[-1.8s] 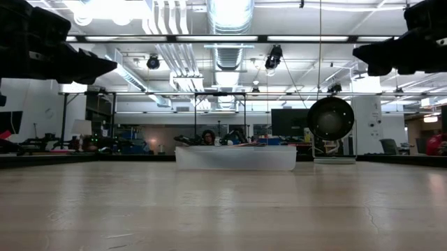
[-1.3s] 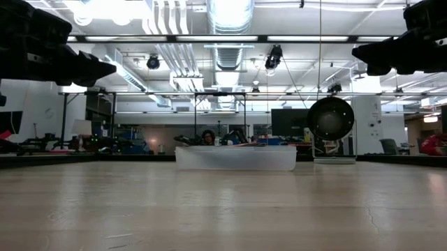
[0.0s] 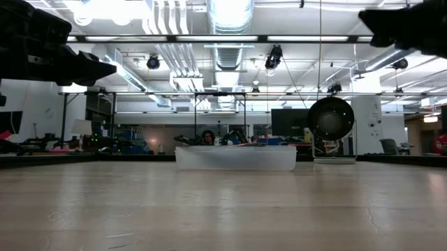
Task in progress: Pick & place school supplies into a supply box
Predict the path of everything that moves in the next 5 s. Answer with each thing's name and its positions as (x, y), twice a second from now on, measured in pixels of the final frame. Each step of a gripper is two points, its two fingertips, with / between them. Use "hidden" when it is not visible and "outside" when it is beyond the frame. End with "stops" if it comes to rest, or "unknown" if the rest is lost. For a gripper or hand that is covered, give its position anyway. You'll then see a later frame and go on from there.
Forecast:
robot's right gripper: (363, 16)/(359, 17) outside (300, 4)/(300, 6) (281, 19)/(282, 20) (267, 44)/(269, 44) (266, 42)/(268, 43) (272, 54)/(274, 54) (266, 73)/(268, 73) (254, 100)/(255, 100) (256, 119)/(258, 118) (259, 125)/(261, 126)

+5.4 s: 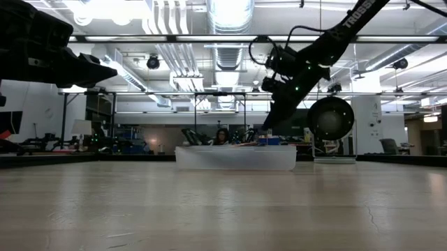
robot's right gripper: (261, 129)/(262, 129) (261, 150)/(262, 150) (259, 155)/(260, 155) (261, 155)/(261, 155) (262, 155)/(262, 155) (262, 155)/(262, 155) (261, 155)/(261, 155) (259, 155)/(259, 155) (255, 150)/(255, 150) (252, 148)/(252, 148) (248, 139)/(248, 139)

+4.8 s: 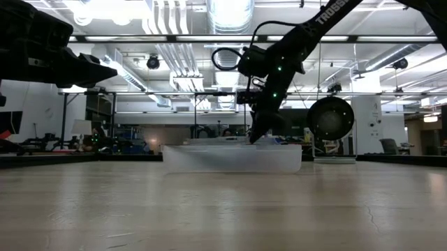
translucent plastic supply box with hinged lid: (232, 156) (229, 154) (222, 153) (217, 150) (210, 146) (208, 143) (207, 139) (209, 137) (212, 135) (217, 135) (222, 136)
robot's right gripper: (250, 143)/(250, 143) (248, 138)/(248, 138) (242, 134)/(241, 134) (238, 127)/(238, 127) (237, 122)/(237, 122) (236, 113)/(236, 113) (233, 103)/(233, 103) (237, 99)/(237, 99) (240, 95)/(240, 94) stops

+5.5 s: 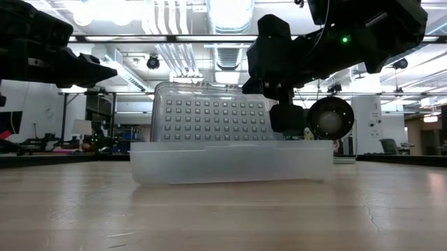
translucent plastic supply box with hinged lid: (227, 137) (228, 136) (229, 136) (233, 135) (233, 132) (234, 130) (235, 128) (236, 126) (238, 126) (243, 125) (252, 125)
robot's right gripper: (244, 92)/(244, 92) (245, 92)/(245, 91) (247, 85)/(247, 84) (250, 79)/(250, 79) (247, 77)/(247, 76) (245, 74)/(245, 74) (256, 71)/(256, 70) (258, 68)/(258, 67) (256, 65)/(256, 65) (258, 66)/(258, 65) (267, 69)/(267, 69)

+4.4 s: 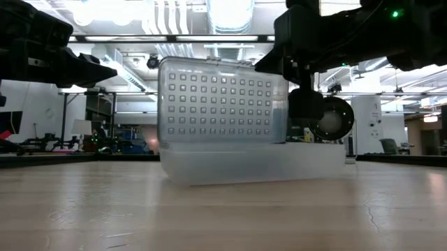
translucent plastic supply box with hinged lid: (241, 125) (251, 124) (252, 128) (250, 127) (249, 123) (246, 123) (244, 125) (243, 126) (243, 129) (245, 138) (247, 146)
robot's right gripper: (255, 70)/(255, 69) (265, 68)/(265, 68) (269, 78)/(269, 77) (273, 71)/(273, 71) (274, 74)/(274, 73) (274, 77)/(274, 76) (274, 81)/(274, 71) (274, 82)/(273, 68) (276, 82)/(276, 58) (279, 68)/(276, 41) (259, 74)/(253, 65)

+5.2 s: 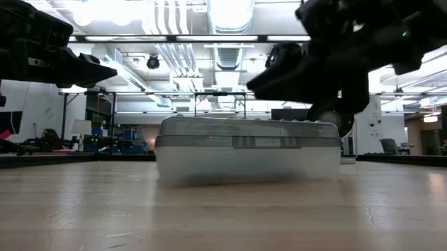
robot's right gripper: (253, 91)/(247, 85) (241, 114)/(234, 108) (243, 128)/(236, 126) (255, 139)/(246, 139) (243, 121)/(234, 120) (227, 99)/(218, 95) (232, 97)/(229, 96) (258, 71)/(255, 73) (290, 37)/(286, 41) (318, 21)/(314, 26) (338, 14)/(335, 19)

